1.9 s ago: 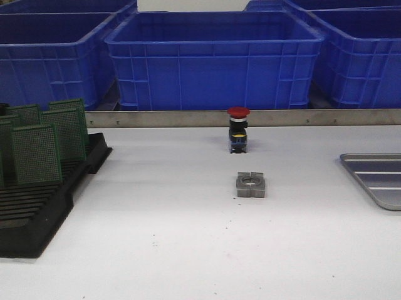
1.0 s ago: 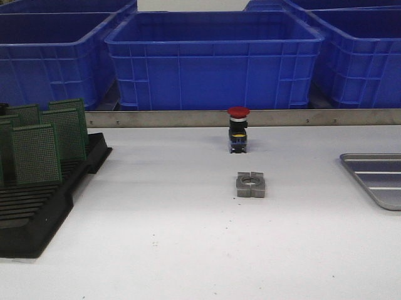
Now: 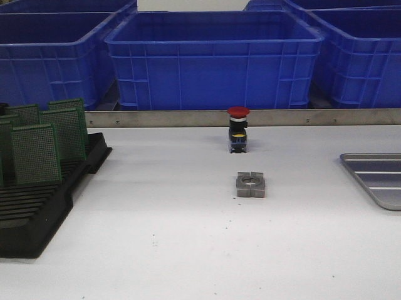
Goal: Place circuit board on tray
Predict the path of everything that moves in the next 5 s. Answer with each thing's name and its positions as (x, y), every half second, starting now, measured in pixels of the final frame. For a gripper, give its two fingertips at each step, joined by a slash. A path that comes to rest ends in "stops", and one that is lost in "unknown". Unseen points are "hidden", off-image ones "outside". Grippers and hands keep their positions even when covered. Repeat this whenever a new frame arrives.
green perforated circuit board: (36, 154) (36, 154) (36, 154) (36, 154) (38, 150) (45, 126) (61, 93) (151, 78) (184, 77) stops
robot's left gripper: outside outside outside (23, 116)/(7, 140) (35, 134)/(20, 157) (24, 146)/(23, 147) (52, 86)/(51, 86) (148, 69)/(148, 70) (176, 73)/(176, 73) stops

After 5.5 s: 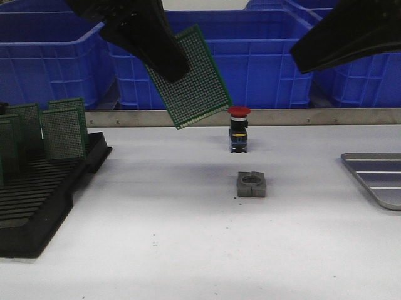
green perforated circuit board: (187, 77) (187, 77) (187, 78) (213, 77) (335, 67) (394, 113) (400, 160) (390, 179) (390, 184) stops
robot's left gripper: (177, 72)/(176, 72) (177, 72)/(176, 72) (176, 72)/(176, 73) (186, 63)/(179, 71) (186, 63)/(180, 71) (186, 63)/(180, 71) (187, 62)/(180, 71) (187, 62)/(180, 71) (187, 62)/(180, 71) (105, 38)/(96, 51) (45, 82)/(36, 97)
robot's right gripper: (309, 47)/(323, 53) (221, 76)/(234, 79) (209, 96)/(210, 96) (214, 98)/(214, 98) (346, 66)/(346, 66) outside outside outside outside stops

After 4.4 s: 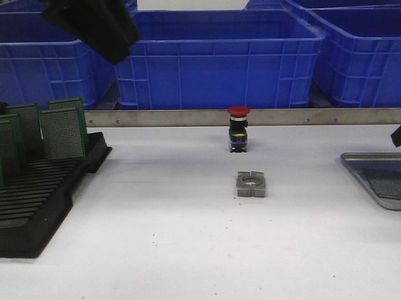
green perforated circuit board: (63, 135) (63, 135) (63, 135) (63, 128) (81, 86) (158, 41) (233, 60) (233, 64) stops
robot's left gripper: (133, 43)/(124, 54) (44, 72)/(34, 87) (54, 113)/(46, 128) (51, 129)/(50, 132) (67, 85)/(67, 85) (158, 17)/(158, 17) (216, 62)/(217, 62) stops
robot's right gripper: outside outside outside outside outside outside (369, 98)/(385, 122) (326, 32)/(330, 46) (277, 38)/(280, 51) (250, 66)/(252, 76) (250, 73)/(250, 73)

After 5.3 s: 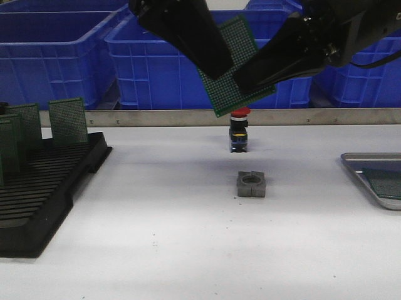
green perforated circuit board: (234, 66) (316, 64) (400, 111) (395, 160) (385, 176) stops
robot's left gripper: (215, 60)/(217, 66) (215, 59)/(217, 67) (215, 59)/(217, 67) (215, 59)/(217, 67) (215, 59)/(217, 67) (215, 59)/(217, 67) (191, 2)/(206, 2) outside outside outside outside
robot's right gripper: (250, 72)/(250, 72) (344, 64)/(344, 64) outside outside (399, 152)/outside outside (392, 67)/outside outside outside outside outside

